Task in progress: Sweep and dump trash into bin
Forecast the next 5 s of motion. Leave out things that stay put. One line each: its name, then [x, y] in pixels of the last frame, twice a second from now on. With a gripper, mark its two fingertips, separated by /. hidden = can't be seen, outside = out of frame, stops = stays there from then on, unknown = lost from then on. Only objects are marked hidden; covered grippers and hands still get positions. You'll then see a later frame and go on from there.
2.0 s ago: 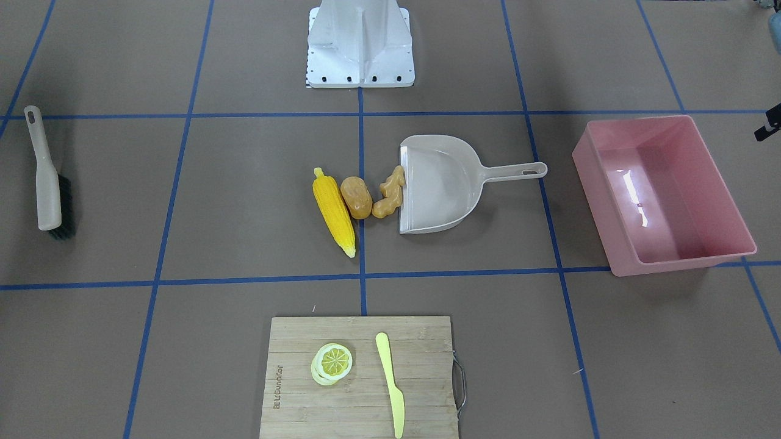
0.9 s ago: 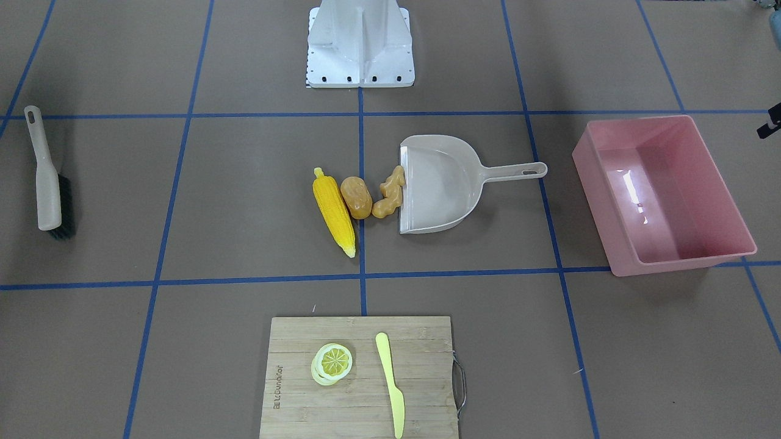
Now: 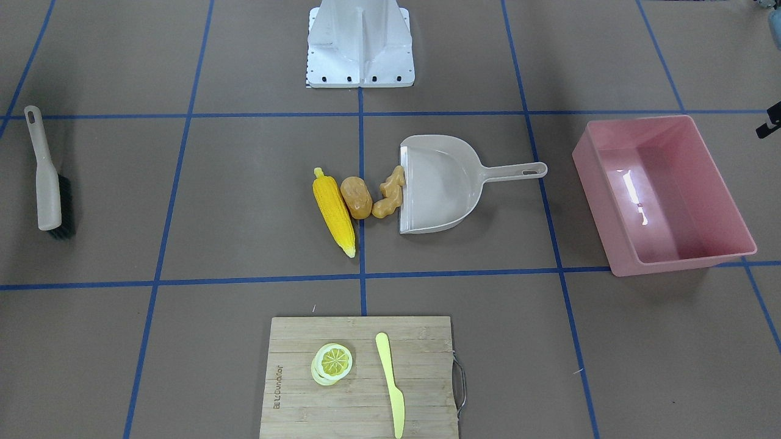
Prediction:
robot's left gripper: outside/[759, 134] outside/[760, 133] outside/[763, 132] outside/[765, 137] outside/[759, 150] [730, 187]/[684, 165] [641, 203]/[601, 174] [578, 198]/[547, 165] [539, 189]/[517, 155] [528, 187]/[513, 153] [521, 189]/[508, 155]
robot's right gripper: outside outside outside outside [5, 100]/outside [23, 113]/outside [47, 125]/[0, 137] [57, 131]/[12, 141] [62, 133]/[17, 143] [60, 138]/[34, 144] [55, 140]/[42, 143]

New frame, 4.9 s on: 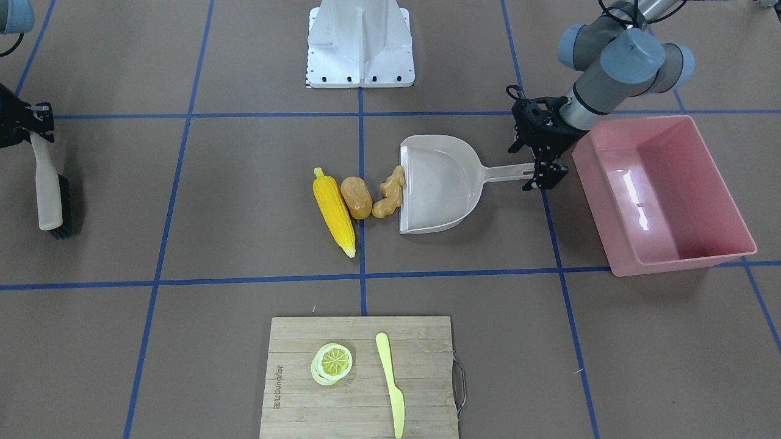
white hand brush with black bristles: [50, 184] [32, 188] [67, 194] [144, 204] [213, 210] [260, 205] [304, 200] [345, 196] [375, 189] [406, 183] [429, 180]
yellow corn cob: [334, 212] [334, 212] [334, 212] [334, 212] [334, 212] [334, 212] [344, 210] [364, 206] [392, 200] [419, 195] [441, 191]
brown potato: [356, 198] [356, 198] [356, 198] [356, 198] [356, 198] [356, 198] [366, 195] [386, 191] [409, 182] [433, 173] [451, 166]
ginger root: [390, 194] [390, 194] [390, 194] [390, 194] [390, 194] [390, 194] [397, 192] [411, 189] [430, 191] [450, 193] [465, 194]
robot's left gripper: [524, 190]/[510, 155] [515, 188]/[504, 155] [515, 189]/[505, 156] [515, 189]/[506, 156] [515, 190]/[507, 157] [513, 188]/[506, 163] [513, 188]/[506, 162] [518, 192]/[509, 158] [516, 190]/[509, 164] [512, 184]/[509, 172] [512, 184]/[508, 172]
robot's right gripper: [55, 140]/[42, 143] [43, 136]/[29, 139] [62, 144]/[46, 147] [149, 155]/[134, 157] [218, 158]/[204, 159] [263, 150]/[250, 151] [298, 145]/[286, 146] [343, 134]/[331, 135] [379, 119]/[367, 121] [408, 118]/[396, 121] [429, 117]/[418, 120]

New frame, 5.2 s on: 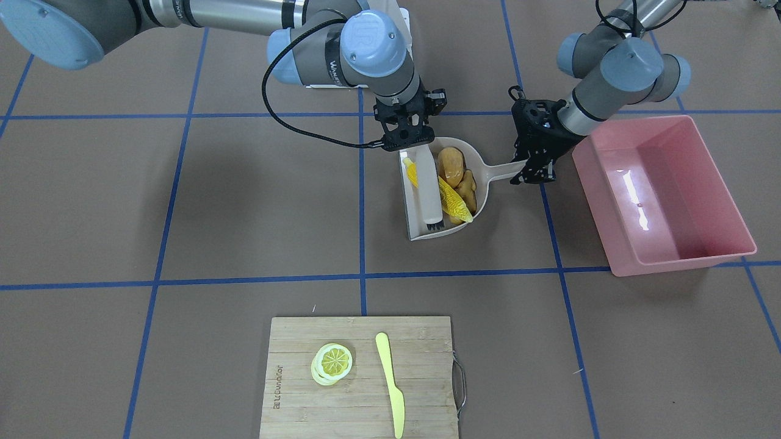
white hand brush with black bristles: [428, 184] [372, 203] [274, 226] [182, 245] [125, 244] [67, 243] [32, 240] [61, 227] [86, 219] [99, 220] [106, 220]
white dustpan: [450, 185] [450, 186] [450, 187] [457, 188] [507, 193] [557, 198] [608, 194] [663, 165] [708, 142] [719, 138] [714, 135]
yellow corn cob: [441, 191] [440, 191] [439, 191] [445, 192] [499, 196] [553, 200] [606, 198] [656, 173] [692, 163] [682, 198] [676, 221]
brown potato: [451, 166] [451, 166] [451, 167] [456, 167] [501, 169] [547, 171] [594, 166] [646, 141] [683, 125] [672, 139] [656, 153]
ginger root: [465, 194] [465, 194] [465, 195] [472, 195] [525, 197] [578, 200] [632, 194] [687, 163] [727, 143] [717, 153] [697, 166]
robot's left gripper: [512, 184]/[508, 172] [511, 184]/[508, 172] [512, 184]/[508, 172] [511, 184]/[507, 172] [506, 181]/[501, 169] [561, 186]/[551, 174] [686, 151]/[670, 141] [740, 104]/[724, 96] [758, 86]/[742, 78] [773, 79]/[757, 71] outside
robot's right gripper: [427, 120]/[415, 123] [406, 133]/[394, 135] [351, 159]/[337, 162] [196, 170]/[181, 174] [92, 165]/[76, 169] [54, 172]/[38, 174] [52, 184]/[37, 185] [72, 174]/[58, 175] [104, 164]/[91, 165] [113, 170]/[100, 171] [120, 170]/[107, 172]

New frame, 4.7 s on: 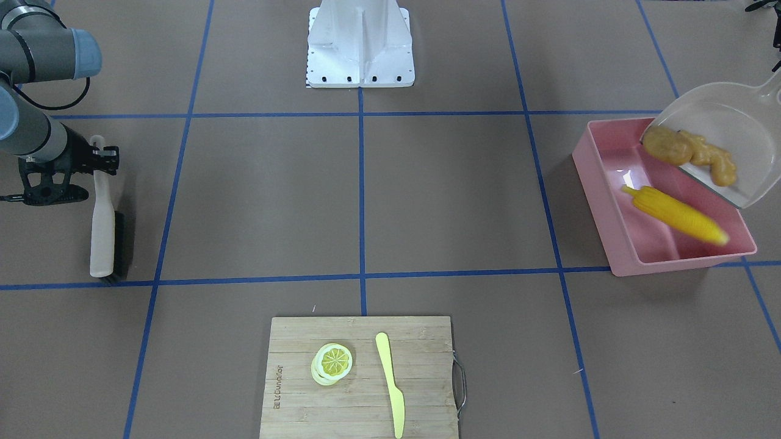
white dustpan: [725, 137] [703, 134] [682, 131] [652, 128] [570, 128] [488, 128] [455, 140] [434, 154] [427, 164] [422, 172] [422, 175]
yellow corn cob: [677, 215] [675, 227] [672, 240] [670, 251] stops
brown potato: [666, 145] [647, 160] [627, 175] [610, 188] stops
ginger root: [711, 157] [684, 174] [657, 191] [633, 206] stops
robot's left gripper: outside/[775, 70] outside outside [735, 100]/[721, 89] [633, 129]/[625, 117] [552, 134]/[549, 123] [506, 144]/[506, 132] [494, 161]/[493, 149] [488, 171]/[486, 159] [481, 179]/[480, 167] [479, 182]/[478, 168]
robot's right gripper: [117, 171]/[104, 173] [121, 170]/[109, 171] [122, 170]/[109, 171] [124, 168]/[111, 169] [132, 165]/[97, 169] [98, 187]/[49, 191] outside outside outside stops

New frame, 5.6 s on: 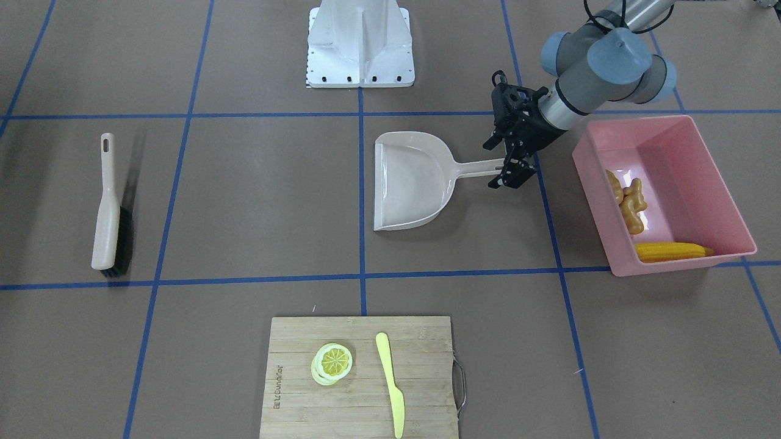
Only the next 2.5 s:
robot's left gripper: [490, 188]/[485, 153] [563, 215]/[541, 177] [682, 222]/[632, 199] [770, 198]/[717, 191] outside/[764, 166] outside

